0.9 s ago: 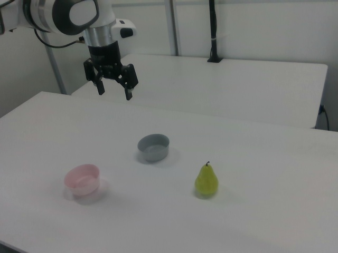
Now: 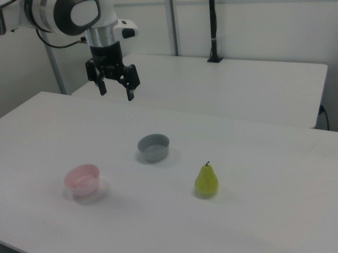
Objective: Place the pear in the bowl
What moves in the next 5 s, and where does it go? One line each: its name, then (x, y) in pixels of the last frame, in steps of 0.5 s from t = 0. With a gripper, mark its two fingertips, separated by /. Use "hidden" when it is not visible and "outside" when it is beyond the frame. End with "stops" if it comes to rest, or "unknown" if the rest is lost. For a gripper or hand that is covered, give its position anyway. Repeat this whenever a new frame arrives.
green pear: (206, 181) (206, 181) (206, 181) (206, 181) (206, 181) (204, 177) (197, 165) (186, 152) (152, 129) (119, 107) (102, 121)
gripper: (131, 100)/(106, 95) (149, 102)/(120, 102) (184, 124)/(154, 125) (209, 148)/(180, 146) (218, 174)/(192, 170) (219, 185)/(198, 182) (217, 184)/(198, 181) (198, 157)/(179, 154) (163, 131)/(144, 129) (129, 112)/(110, 109) (90, 113)/(71, 110)

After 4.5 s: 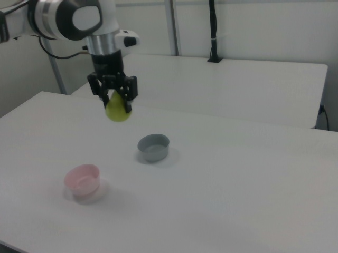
green pear: (118, 106) (102, 122) (85, 137) (72, 151) (76, 162) (81, 172) (81, 174) (80, 176) stops
gripper: (128, 112)/(109, 109) (89, 114)/(70, 110) (77, 141)/(58, 138) (82, 156)/(65, 154) (90, 168)/(73, 167) (90, 175)/(73, 174) (93, 175)/(72, 173) (96, 170)/(73, 168) (107, 139)/(83, 137) (121, 108)/(98, 105) (142, 102)/(116, 100)

